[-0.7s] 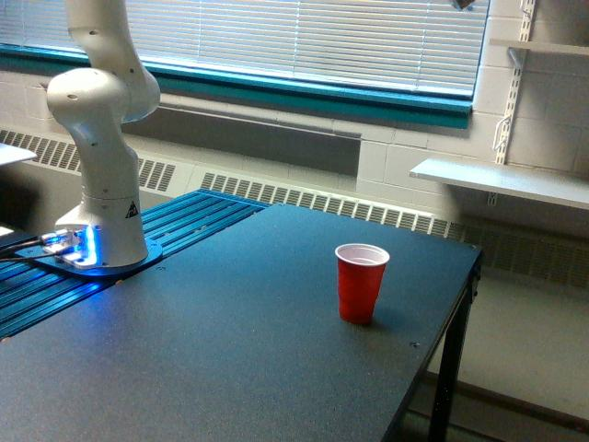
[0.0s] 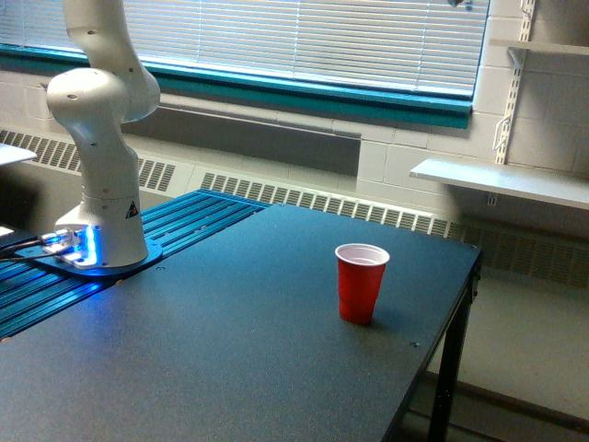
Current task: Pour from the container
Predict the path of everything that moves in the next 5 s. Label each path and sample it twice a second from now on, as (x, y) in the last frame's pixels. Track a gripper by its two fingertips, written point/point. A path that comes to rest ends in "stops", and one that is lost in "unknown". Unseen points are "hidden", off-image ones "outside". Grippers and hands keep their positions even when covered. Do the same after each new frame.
clear plastic cup: (474, 0) (461, 3) (442, 23) (414, 58) (387, 89) (362, 116) (340, 141) (334, 160) (327, 177) (318, 188) (311, 196)
brown almonds: (465, 0) (451, 16) (429, 41) (401, 76) (374, 106) (349, 133) (328, 158) (322, 174) (316, 190) (308, 200) (303, 207)
gripper: outside outside (434, 34)/(434, 34) (405, 71)/(405, 71) (379, 104)/(379, 104) (352, 133)/(353, 133) (335, 151)/(336, 150) (331, 170)/(331, 169) (325, 185)/(325, 185) (312, 195)/(313, 195) (308, 200)/(309, 200)

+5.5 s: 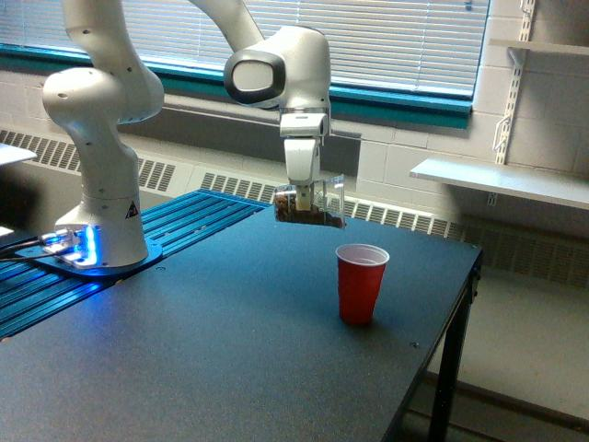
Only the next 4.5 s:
clear plastic cup: (310, 202) (315, 206) (319, 210) (322, 212) (325, 213) (326, 213) (327, 212) (328, 211) stops
brown almonds: (305, 213) (310, 217) (314, 220) (319, 222) (324, 224) (325, 225) (326, 226) (334, 230) (349, 241) (364, 257)
gripper: (308, 207)/(308, 206) (312, 211)/(312, 210) (315, 214)/(316, 213) (318, 215)/(318, 215) (321, 215)/(322, 214) (321, 215)/(321, 215) (321, 214)/(321, 214) (322, 213)/(322, 213) stops

